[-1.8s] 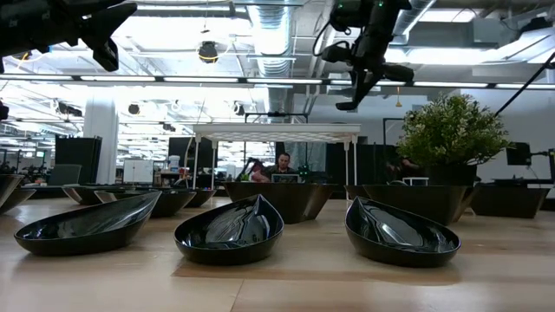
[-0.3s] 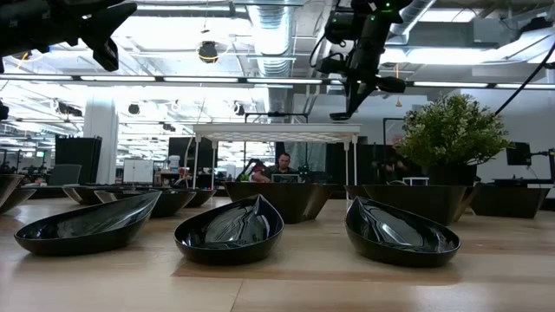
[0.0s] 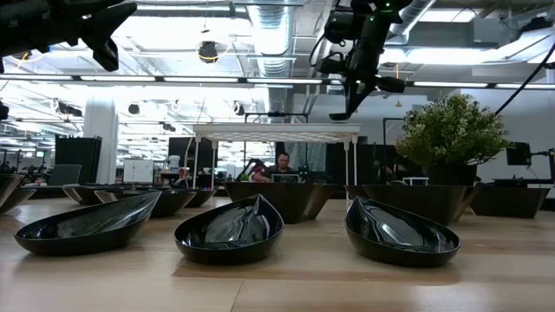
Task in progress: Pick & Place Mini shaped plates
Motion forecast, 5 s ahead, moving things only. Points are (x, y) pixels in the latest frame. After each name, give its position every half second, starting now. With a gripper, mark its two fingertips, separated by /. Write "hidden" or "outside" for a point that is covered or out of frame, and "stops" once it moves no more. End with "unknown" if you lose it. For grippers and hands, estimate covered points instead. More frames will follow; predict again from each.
right gripper: (347, 116)/(349, 118) (347, 120)/(349, 122) (344, 119)/(347, 120) (345, 119)/(348, 121) (346, 119)/(348, 121) (344, 119)/(348, 120) (341, 117)/(348, 119) (337, 108)/(343, 110) (333, 99)/(339, 101) outside outside

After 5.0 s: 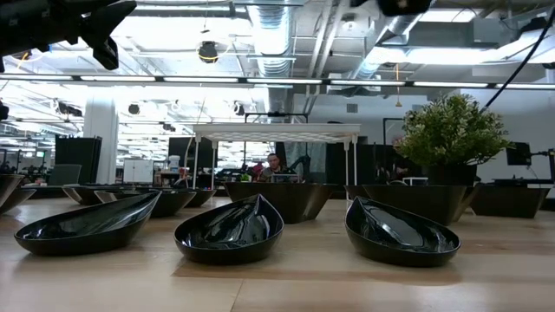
right gripper: outside outside (422, 182)/(436, 185) (404, 179)/(415, 182) (387, 182)/(398, 185) (385, 192)/(397, 197) (392, 204)/(404, 211) (391, 208)/(404, 215) (388, 221)/(401, 233) (391, 232)/(400, 243) (392, 232)/(400, 241)

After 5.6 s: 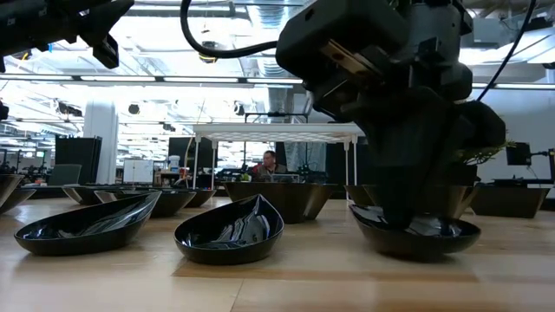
black teardrop mini plate: (415, 232) hidden hidden hidden (323, 69) (340, 88) (337, 99) (339, 111) (339, 115) (338, 120) (338, 123)
right gripper: (392, 225)/(400, 231) outside outside outside (329, 69)/(332, 71) (347, 88)/(349, 90) (343, 98)/(346, 100) (344, 109)/(348, 111) (343, 113)/(347, 115) (341, 117)/(346, 119) (341, 119)/(346, 121)

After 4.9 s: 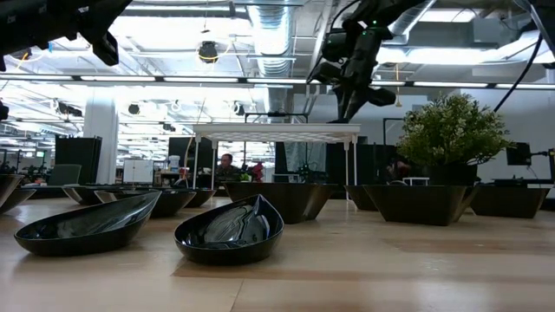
right gripper: (340, 120)/(345, 122) (347, 115)/(353, 117) (351, 115)/(355, 118) (347, 103)/(351, 105) (335, 53)/(341, 54) outside outside outside (291, 10)/(302, 26) (253, 69)/(283, 107) (242, 130)/(276, 163)

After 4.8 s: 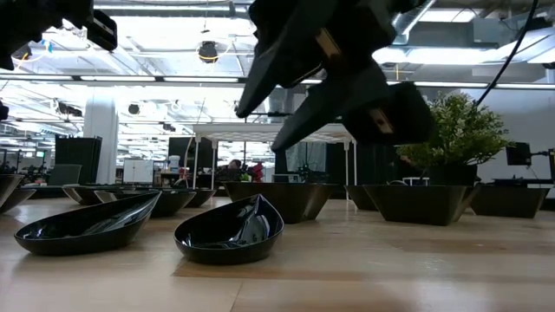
black teardrop mini plate: (230, 231) (230, 231) (230, 231) (233, 232) (236, 233) hidden hidden hidden (318, 38) (339, 67) (339, 87)
right gripper: (238, 116)/(274, 151) (248, 150)/(280, 182) (258, 184)/(286, 213) (259, 204)/(279, 224) (257, 220)/(269, 231) outside outside outside (327, 38)/(330, 40) (349, 66)/(352, 68) (349, 86)/(352, 88)

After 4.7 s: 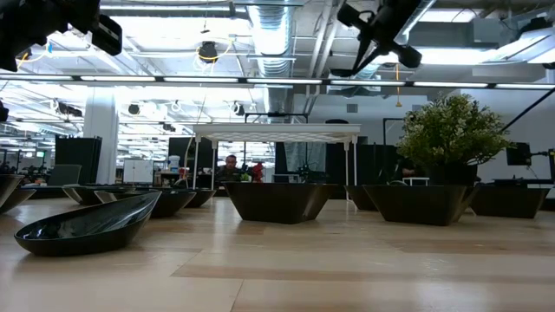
black teardrop mini plate: (343, 73) (337, 97) (337, 111) (338, 115) (337, 118) stops
right gripper: (353, 71)/(356, 73) (347, 96)/(349, 98) (346, 109)/(348, 111) (347, 114)/(350, 116) (346, 117)/(350, 119) (345, 118)/(350, 120) (345, 118)/(351, 121) (347, 119)/(352, 121) (346, 119)/(349, 120) (340, 98)/(344, 99) (330, 68)/(335, 70)

